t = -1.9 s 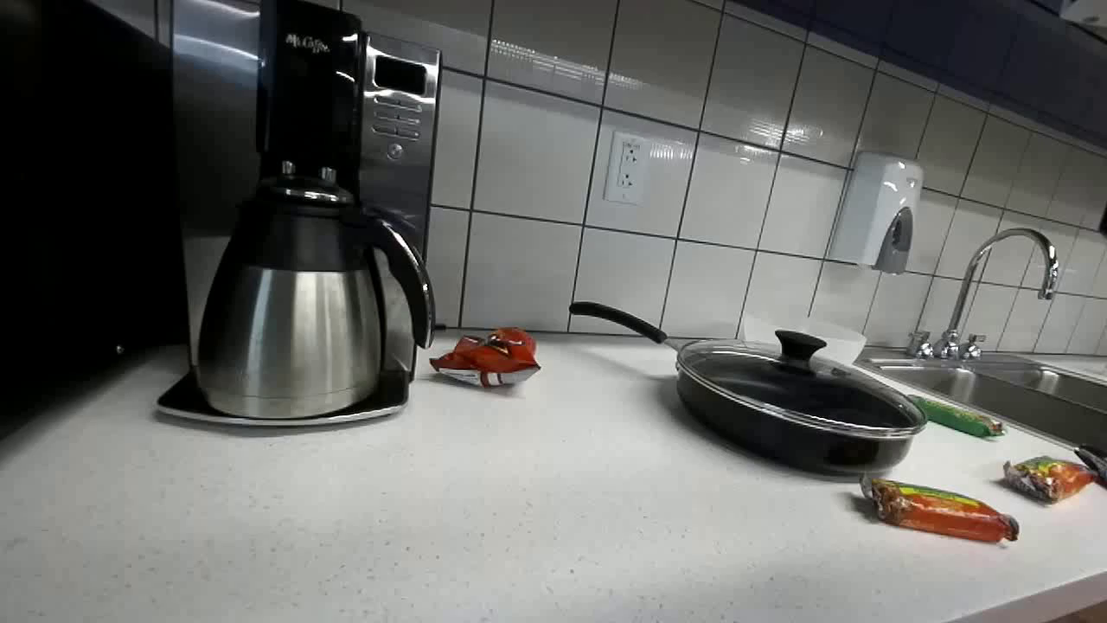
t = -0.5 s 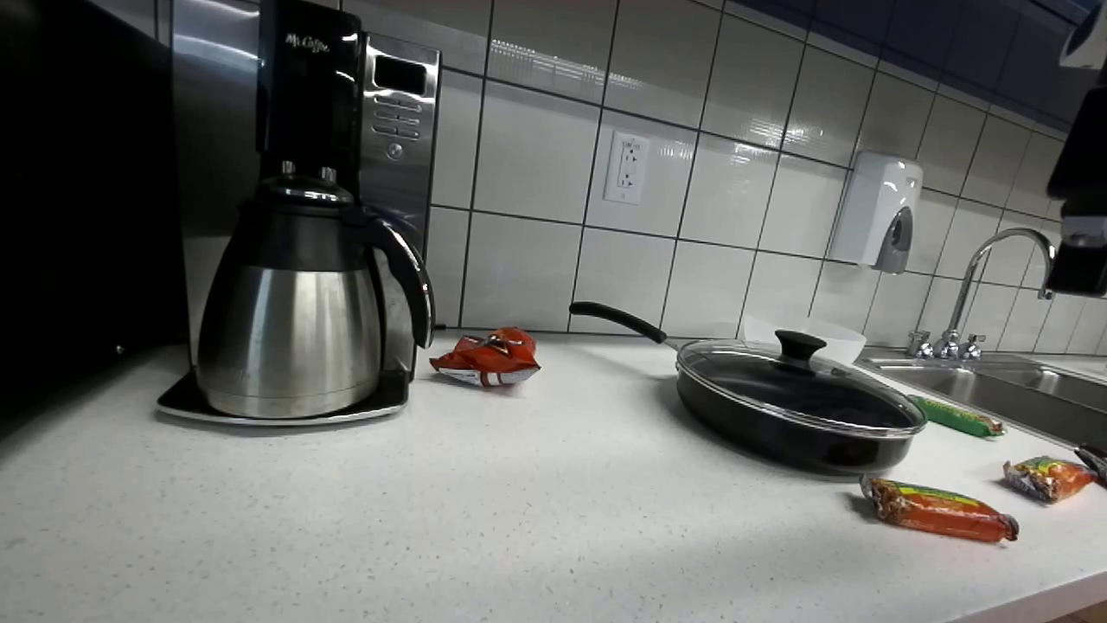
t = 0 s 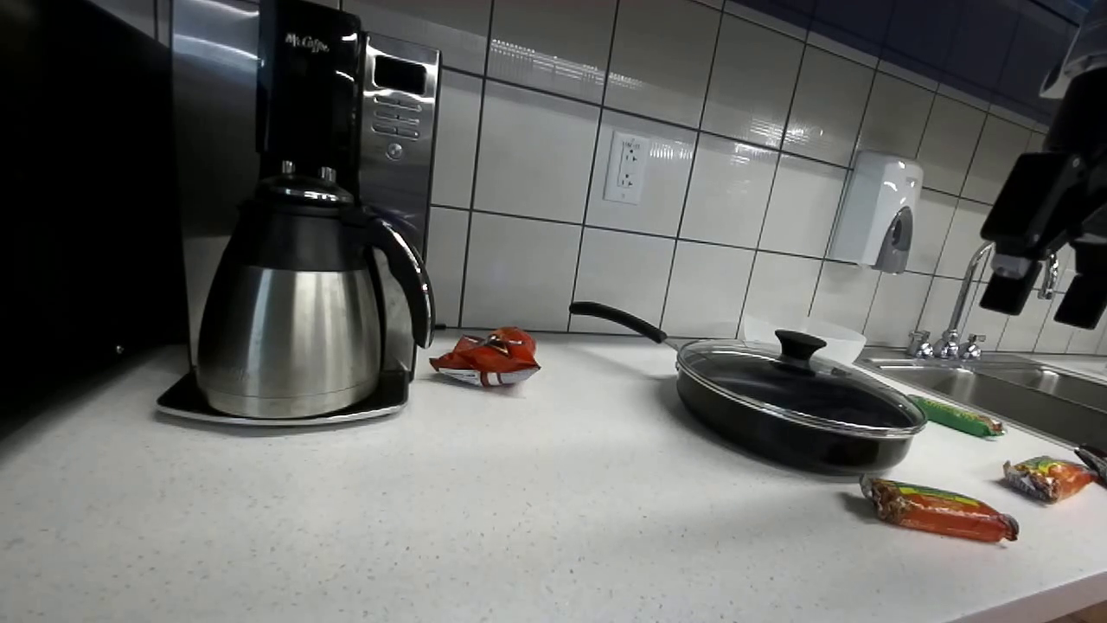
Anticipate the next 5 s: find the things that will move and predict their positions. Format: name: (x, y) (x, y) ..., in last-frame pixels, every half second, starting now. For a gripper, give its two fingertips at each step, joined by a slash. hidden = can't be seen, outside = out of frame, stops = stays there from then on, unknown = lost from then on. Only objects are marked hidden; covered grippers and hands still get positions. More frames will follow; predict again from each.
glass pan lid with black knob: (801, 382) (801, 382) (801, 382) (801, 382) (801, 382) (801, 382) (800, 382) (797, 381) (788, 367) (765, 344) (731, 337)
gripper: (1067, 324)/(1001, 312) (1029, 338)/(961, 330) (972, 337)/(907, 329) (922, 337)/(860, 330) (868, 333)/(810, 327) (838, 338)/(782, 334) (825, 349)/(771, 346) (811, 351)/(774, 350) (802, 333)/(766, 333) (782, 305)/(746, 306) (746, 296)/(708, 297)

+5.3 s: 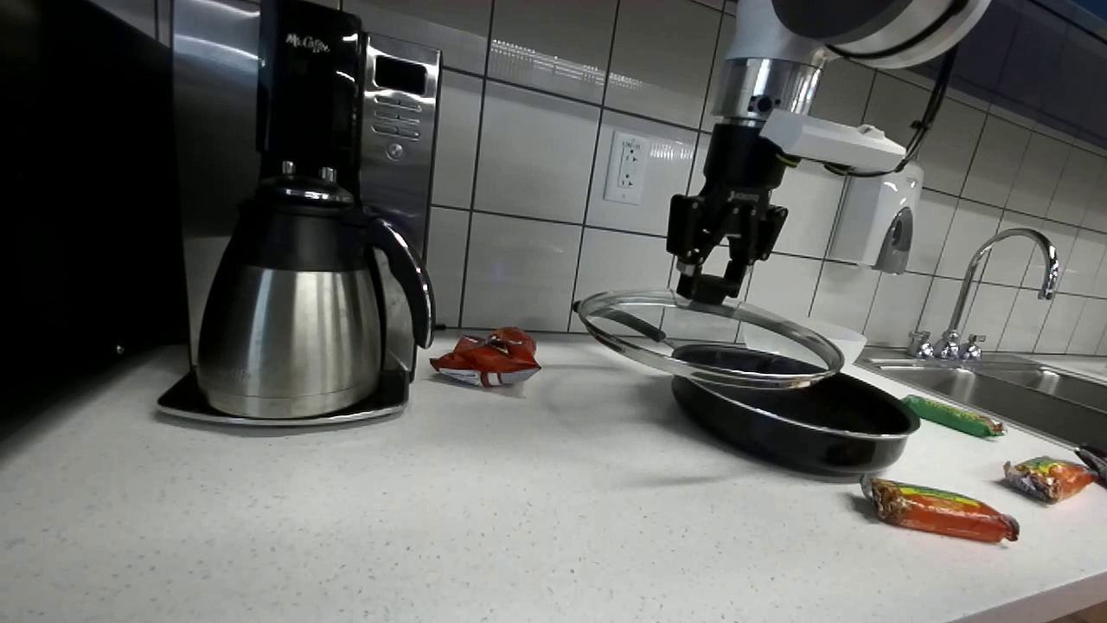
glass pan lid with black knob: (709, 336) (661, 350) (608, 372) (578, 395) (565, 414) (552, 423) (553, 440) (567, 469) (585, 504) (574, 517) (574, 517)
gripper: (725, 294)/(687, 296) (677, 303)/(637, 307) (628, 319)/(585, 325) (602, 341)/(557, 348) (592, 357)/(545, 365) (582, 360)/(533, 368) (579, 373)/(527, 384) (598, 391)/(546, 405) (611, 421)/(556, 436) (622, 389)/(539, 402) (640, 329)/(556, 331)

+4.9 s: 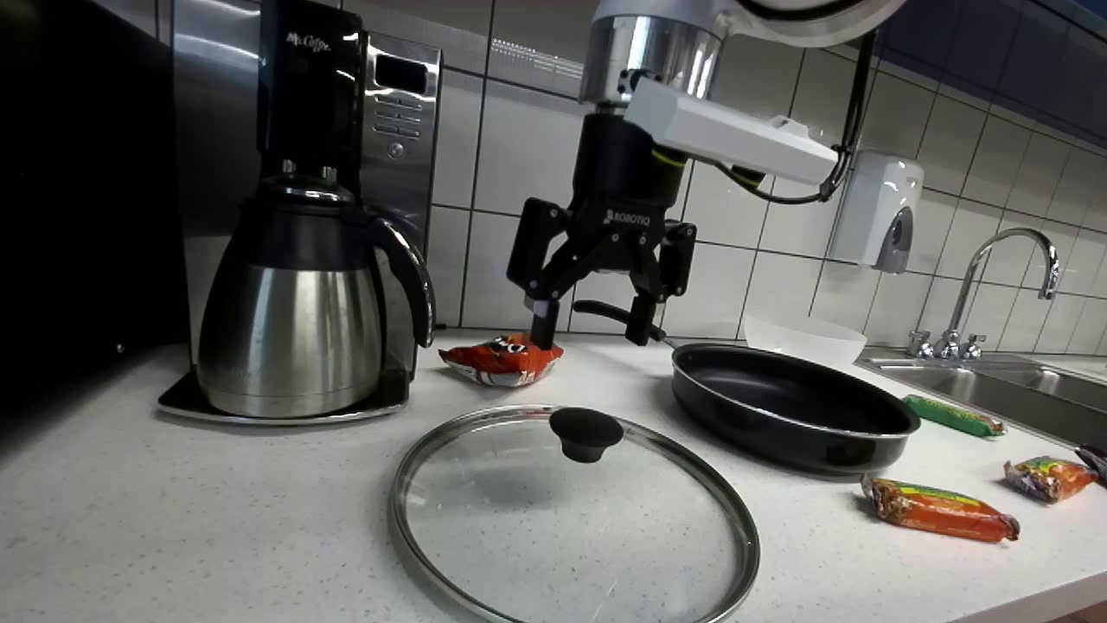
gripper: (630, 343)/(544, 348) (681, 303)/(602, 301) (747, 297)/(672, 292) (836, 298)/(761, 292) (932, 305)/(851, 297) (995, 325)/(908, 315) (1019, 361)/(935, 350) (1049, 405)/(982, 399) (1077, 443)/(1024, 444) (1079, 477)/(1033, 483) (1050, 487)/(1009, 496)

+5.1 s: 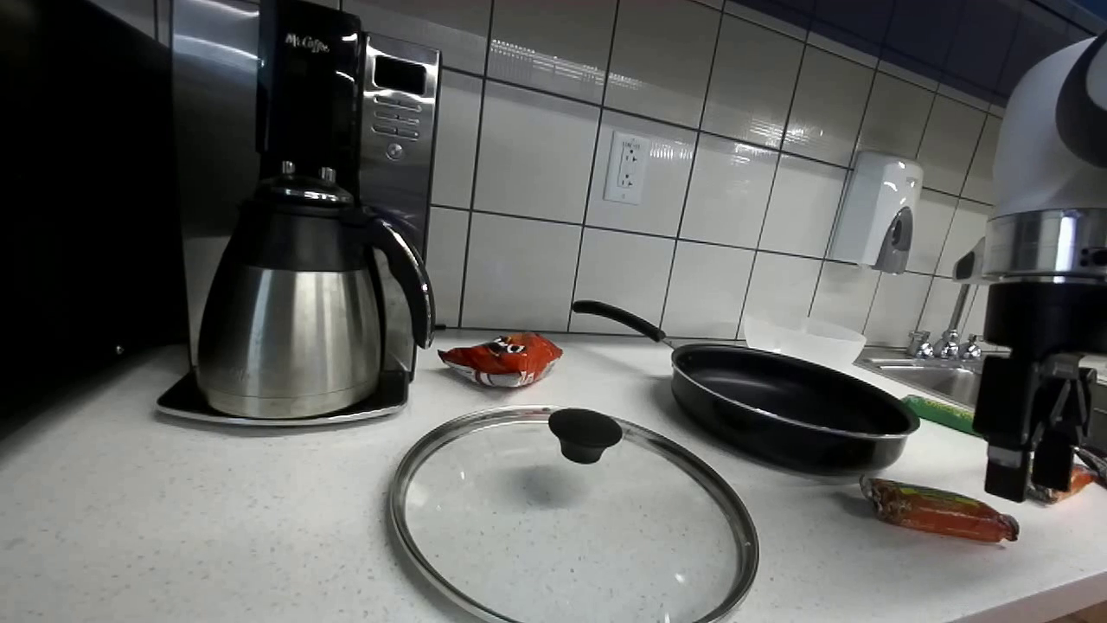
orange wrapped snack bar: (938, 510) (938, 510) (938, 510) (938, 510) (938, 510) (936, 511) (930, 511) (925, 509) (923, 509) (923, 496) (920, 453)
gripper: (1045, 486)/(1006, 496) (1011, 485)/(986, 500) (994, 494)/(978, 513) (983, 497)/(972, 520) (970, 501)/(962, 527) (956, 504)/(950, 529) (948, 512)/(945, 527) (941, 513)/(939, 527) (937, 520)/(939, 537) (950, 502)/(956, 520) (950, 464)/(953, 478)

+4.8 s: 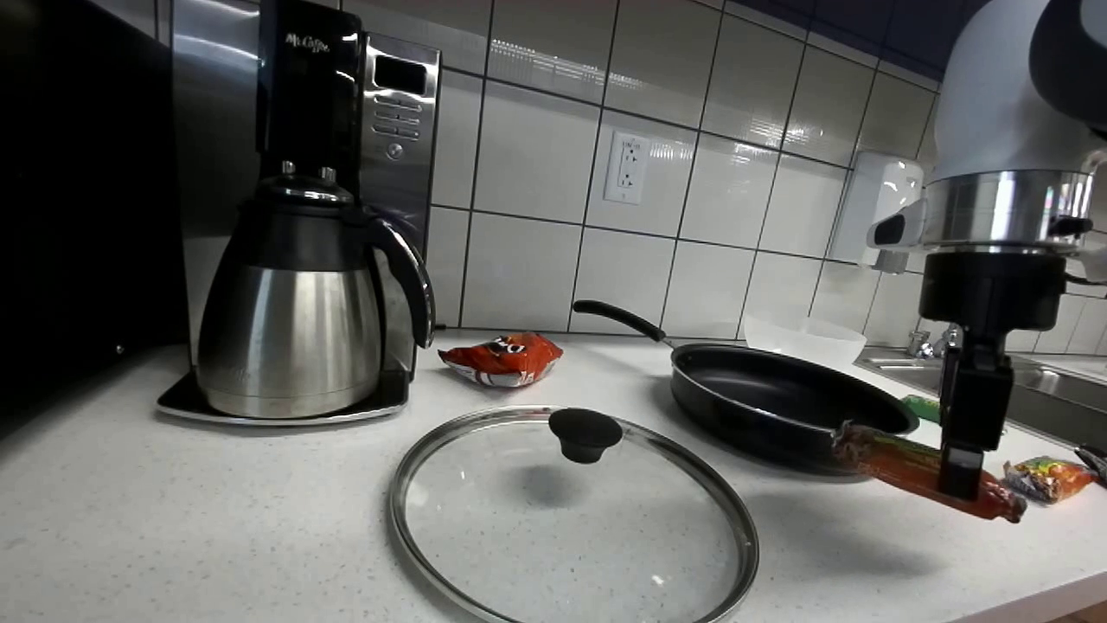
orange wrapped snack bar: (925, 472) (911, 425) (879, 389) (839, 388) (799, 387) (764, 388) (740, 393) hidden hidden hidden hidden
gripper: (950, 479)/(955, 495) (940, 432)/(940, 442) (909, 398)/(903, 405) (862, 392)/(853, 397) (824, 393)/(814, 399) (784, 392)/(773, 397) (761, 406)/(748, 412) (766, 411)/(745, 419) (772, 383)/(738, 392) (790, 344)/(751, 349) (834, 334)/(789, 336)

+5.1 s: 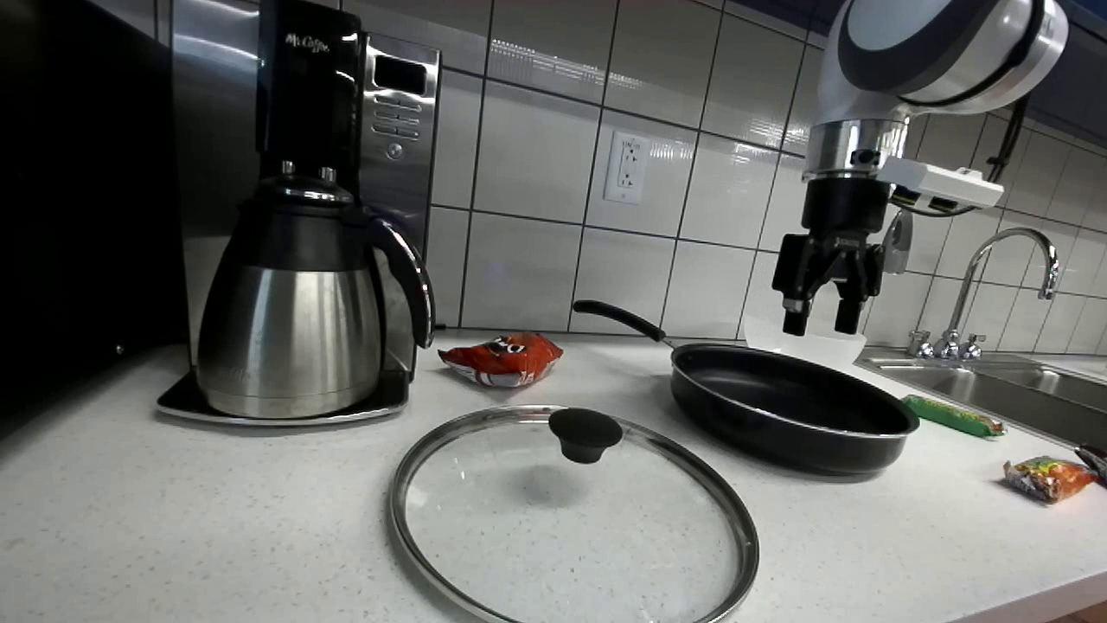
gripper: (842, 333)/(796, 334) (904, 327)/(852, 330) (960, 331)/(900, 334) (996, 338)/(930, 339) (998, 339)/(931, 340) (1004, 341)/(939, 344) (1025, 336)/(972, 342) (1025, 339)/(991, 347) (1016, 351)/(992, 359) (1012, 363)/(995, 374) (998, 372)/(982, 383)

